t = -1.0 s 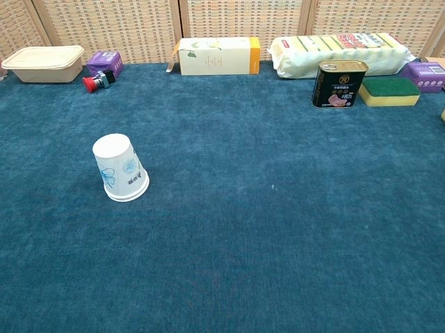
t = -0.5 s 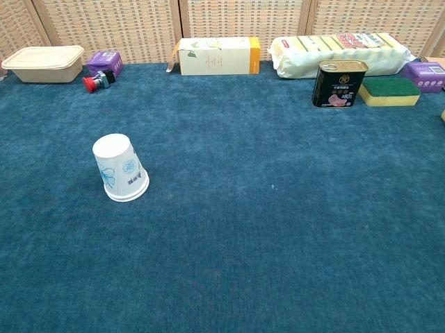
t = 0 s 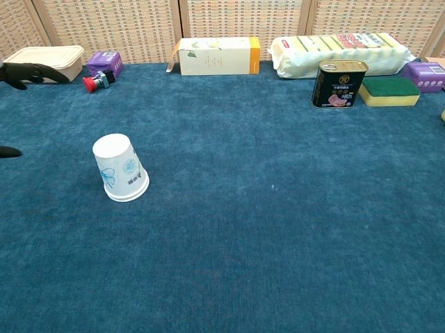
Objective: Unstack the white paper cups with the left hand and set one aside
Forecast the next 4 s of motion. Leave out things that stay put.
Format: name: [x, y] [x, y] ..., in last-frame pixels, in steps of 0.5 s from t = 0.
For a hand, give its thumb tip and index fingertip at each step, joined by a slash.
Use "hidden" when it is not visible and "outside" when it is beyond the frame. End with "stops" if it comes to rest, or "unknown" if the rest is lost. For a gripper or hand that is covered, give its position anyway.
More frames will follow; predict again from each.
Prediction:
white paper cup with blue flowers: [121, 166] [121, 166] [121, 166] [120, 163] [115, 125] [57, 71] [38, 146] [76, 161] [85, 161]
white paper cup with blue flowers: [122, 169] [122, 169] [122, 169] [122, 169] [126, 168] [126, 168] [126, 168] [128, 168] [137, 168]
left silver and black robot hand: [21, 153]/[68, 80] [73, 168]/[117, 111] [95, 166]/[127, 132] [100, 157]/[125, 133] [89, 118]/[118, 89] [17, 62]/[52, 28] [7, 139]/[35, 113] [52, 157]/[76, 131] [60, 156]/[84, 130]

